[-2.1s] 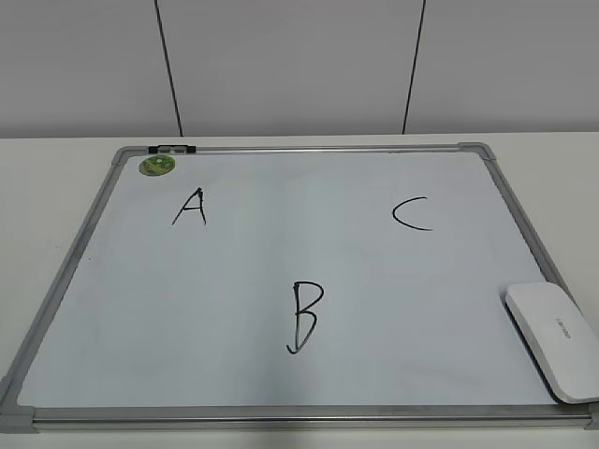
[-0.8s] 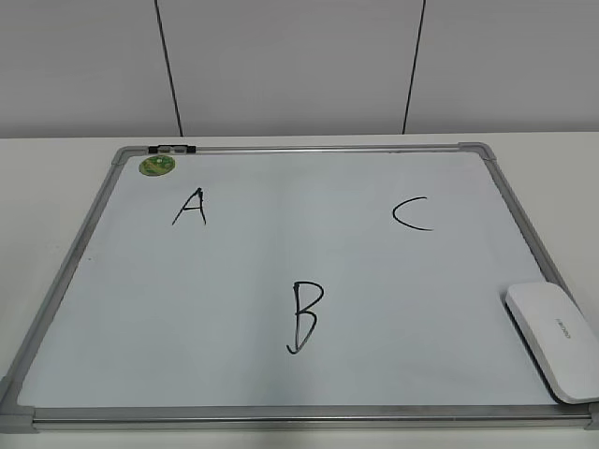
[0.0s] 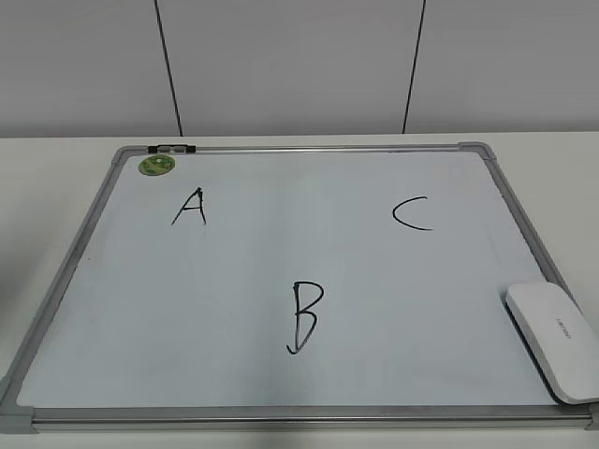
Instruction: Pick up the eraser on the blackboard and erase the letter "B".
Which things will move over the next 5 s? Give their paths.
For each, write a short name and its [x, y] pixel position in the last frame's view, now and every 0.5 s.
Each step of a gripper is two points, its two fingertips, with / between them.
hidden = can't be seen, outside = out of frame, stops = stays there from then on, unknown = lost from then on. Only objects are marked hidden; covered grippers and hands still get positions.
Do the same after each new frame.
robot's left gripper: outside outside/[40, 196] [36, 212]/[70, 211] [64, 216]/[91, 215] [76, 223]/[96, 222] [73, 226]/[91, 225] [74, 226]/[92, 225] [81, 231]/[91, 231] [86, 231]/[88, 230] stops

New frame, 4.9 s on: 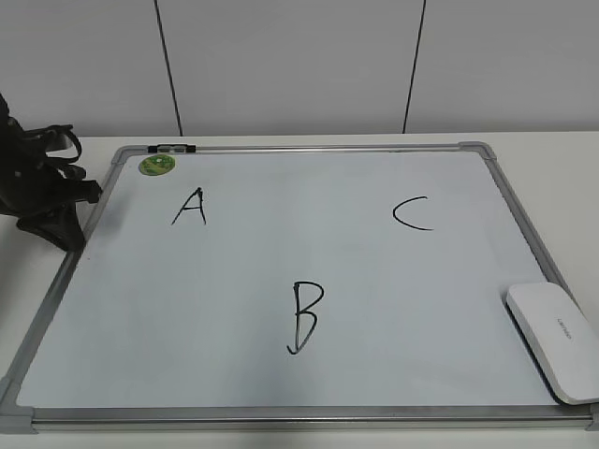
white board eraser: [558, 342] [558, 342] [558, 342] [558, 342] [558, 342] [556, 340] [536, 301] [431, 267] [370, 274] [348, 282] [330, 294]
robot's right gripper: outside outside outside [563, 341]/outside [535, 349]/[592, 335] [534, 348]/[581, 337] [529, 307]/[576, 298] [403, 268]/[443, 248] [332, 286]/[366, 260] [330, 293]/[361, 265] [312, 306]/[342, 276]

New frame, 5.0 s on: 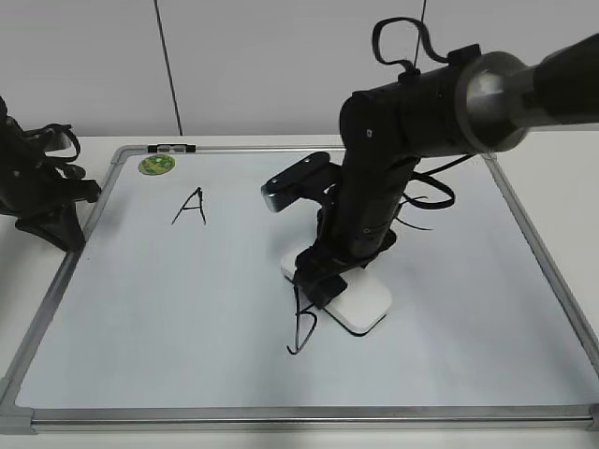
white board eraser: [336, 289] [259, 345] [256, 347] [321, 295] [360, 251] [436, 202] [522, 199] [519, 223] [520, 232] [517, 231] [514, 232]
robot's right gripper: [317, 302]/[347, 272] [240, 374]/[267, 326] [240, 371]/[268, 324] [307, 307]/[337, 275] [346, 273]/[378, 244] [414, 207]/[454, 185] [510, 191]/[556, 185] [495, 221]/[539, 219] [498, 228]/[543, 226] [493, 225]/[538, 223] [490, 222]/[539, 221]

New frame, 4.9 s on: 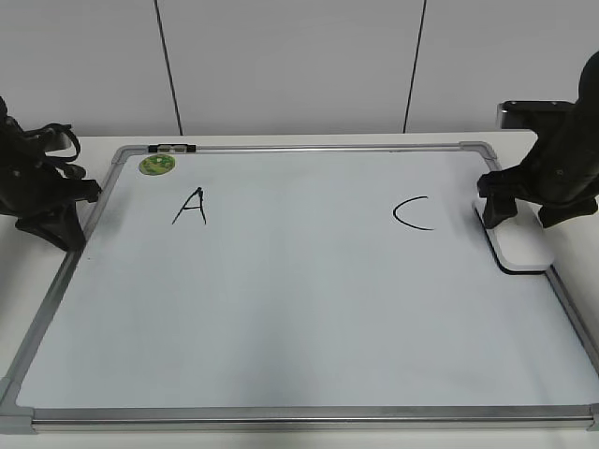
robot's left gripper: [87, 232]/[91, 232] [80, 219]/[102, 217] [59, 155]/[87, 152] outside/[8, 77] outside outside stops
robot's right gripper: [490, 223]/[539, 222] [503, 198]/[553, 195] [551, 146]/outside outside outside outside stops

